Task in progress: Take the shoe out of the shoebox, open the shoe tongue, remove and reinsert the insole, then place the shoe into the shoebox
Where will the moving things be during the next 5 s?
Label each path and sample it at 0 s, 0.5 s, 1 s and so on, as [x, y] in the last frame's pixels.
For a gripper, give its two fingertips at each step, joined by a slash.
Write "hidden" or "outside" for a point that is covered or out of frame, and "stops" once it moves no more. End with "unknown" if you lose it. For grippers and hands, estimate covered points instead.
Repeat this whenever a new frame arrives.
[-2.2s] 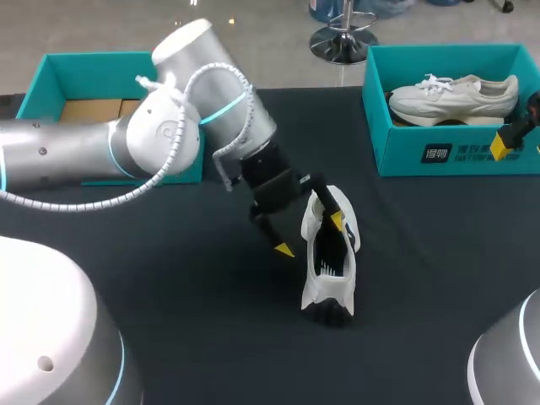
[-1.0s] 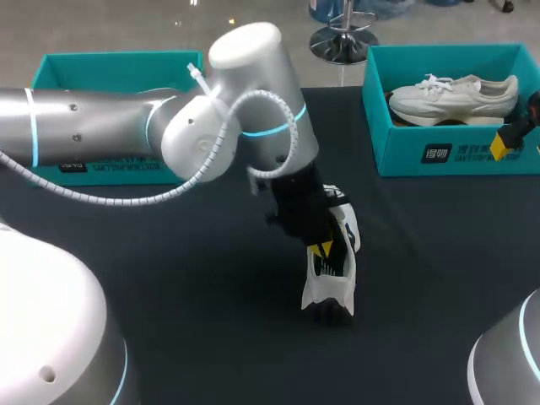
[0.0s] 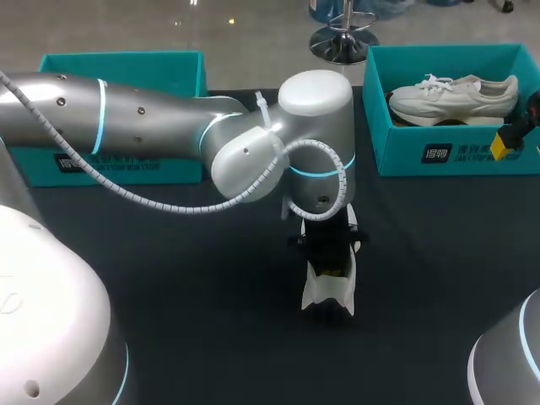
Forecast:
left gripper: [330, 278]/[337, 278] [327, 275]/[335, 275] [318, 267]/[344, 268] [307, 258]/[355, 259] [304, 253]/[358, 255] [308, 244]/[356, 245] [320, 227]/[345, 227] [326, 242]/[332, 242] [320, 245]/[326, 244] [312, 252]/[322, 244] [305, 266]/[322, 244]

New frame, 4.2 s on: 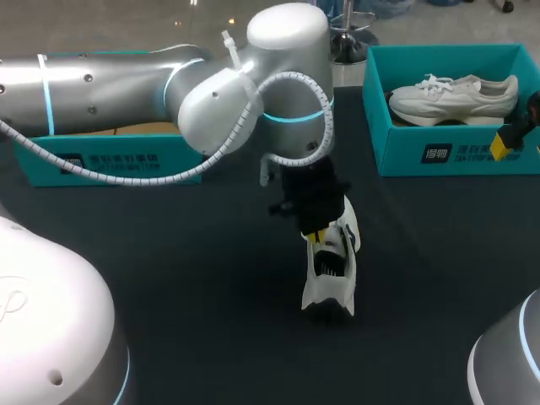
white sneaker: [330, 253] [330, 253] [330, 253] [330, 253] [330, 253] [330, 253] [330, 253] [330, 247] [330, 236] [328, 215] [323, 197]
left gripper: [316, 244]/[321, 243] [309, 258]/[322, 244] [302, 272]/[322, 245] [301, 287]/[323, 248] [319, 308]/[329, 262] [327, 315]/[332, 270] [327, 313]/[331, 282] [330, 308]/[331, 290] [333, 299]/[333, 288] [328, 278]/[329, 267] [324, 260]/[325, 249]

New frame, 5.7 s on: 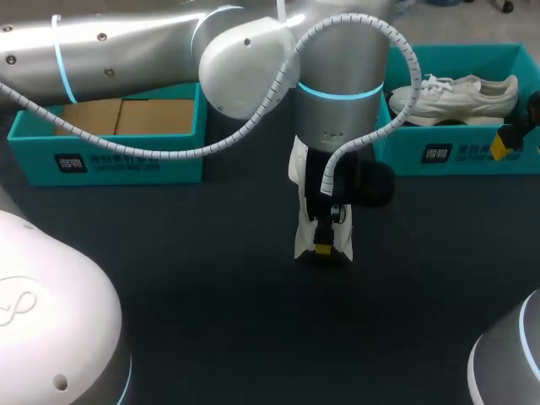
white sneaker: [322, 192] [283, 144] [224, 102] [163, 80] [111, 74] [100, 76] [90, 77] [91, 77] [93, 78] [94, 80] [97, 104]
left gripper: [323, 256]/[324, 245] [280, 194]/[281, 184] [220, 132]/[220, 123] [156, 103]/[157, 95] [100, 96]/[102, 89] [85, 98]/[87, 91] [73, 99]/[75, 92] [56, 100]/[60, 94] [33, 102]/[40, 97] [15, 90]/[25, 88] [13, 88]/[23, 88]

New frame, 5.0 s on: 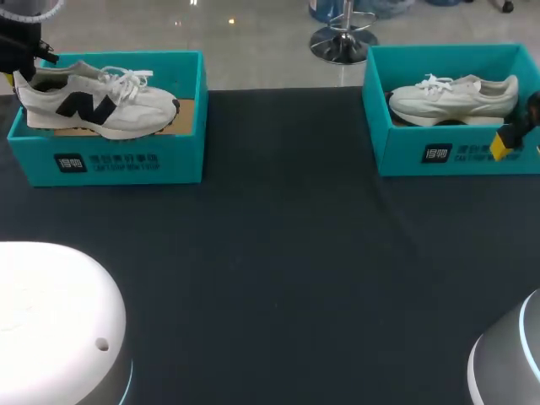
white sneaker: [97, 104] [93, 96] [98, 95] [103, 94] [110, 111] [117, 127] stops
left gripper: [13, 88]/[23, 88] [8, 85]/[19, 85] [16, 86]/[26, 85] [24, 86]/[34, 85] [34, 106]/[44, 105] [45, 125]/[55, 124] [40, 123]/[64, 129] [27, 97]/[68, 107] [14, 70]/[63, 80] stops
right gripper: [495, 161]/[538, 156] [495, 161]/[538, 156] [495, 161]/[538, 156] [495, 161]/[538, 156] [495, 161]/[538, 156] [495, 161]/[538, 156] [495, 161]/[538, 156] [495, 161]/[538, 156] [495, 161]/[538, 156] [500, 152]/[538, 148] [517, 113]/[538, 113]

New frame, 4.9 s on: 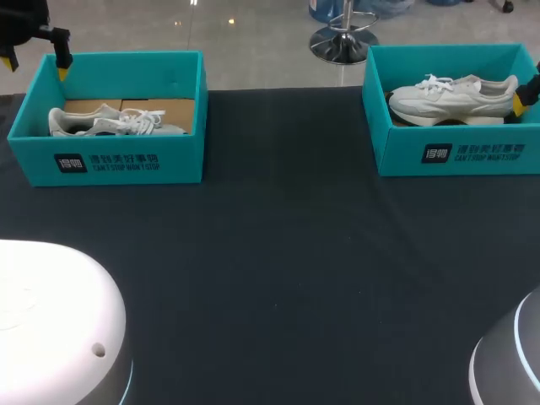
right gripper: [516, 117]/[538, 117] [518, 93]/[538, 93] [521, 69]/[538, 69] [520, 57]/[538, 57] [499, 52]/[538, 53] [483, 72]/[529, 73] [483, 73]/[529, 74] [482, 78]/[526, 81] [484, 82]/[526, 84] [482, 88]/[523, 90] [483, 93]/[521, 95]

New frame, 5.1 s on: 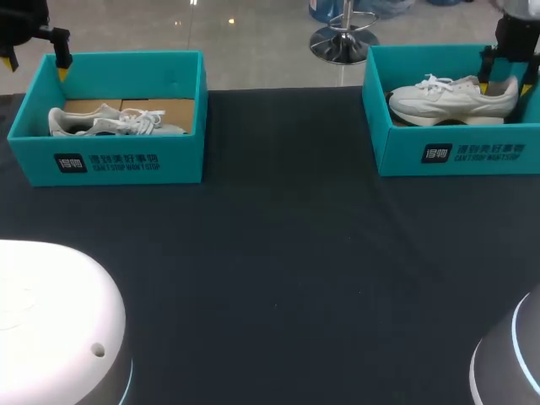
white sneaker: [454, 101] [449, 93] [445, 82] [455, 51] [463, 25] [461, 20] [454, 23] [425, 63] [396, 102] [370, 136] [348, 163]
right gripper: [483, 94]/[521, 96] [493, 89]/[514, 92] [502, 80]/[511, 82] [517, 44]/[526, 47] [532, 13]/[538, 15] outside outside outside outside [448, 118]/[460, 121] [426, 146]/[438, 149]

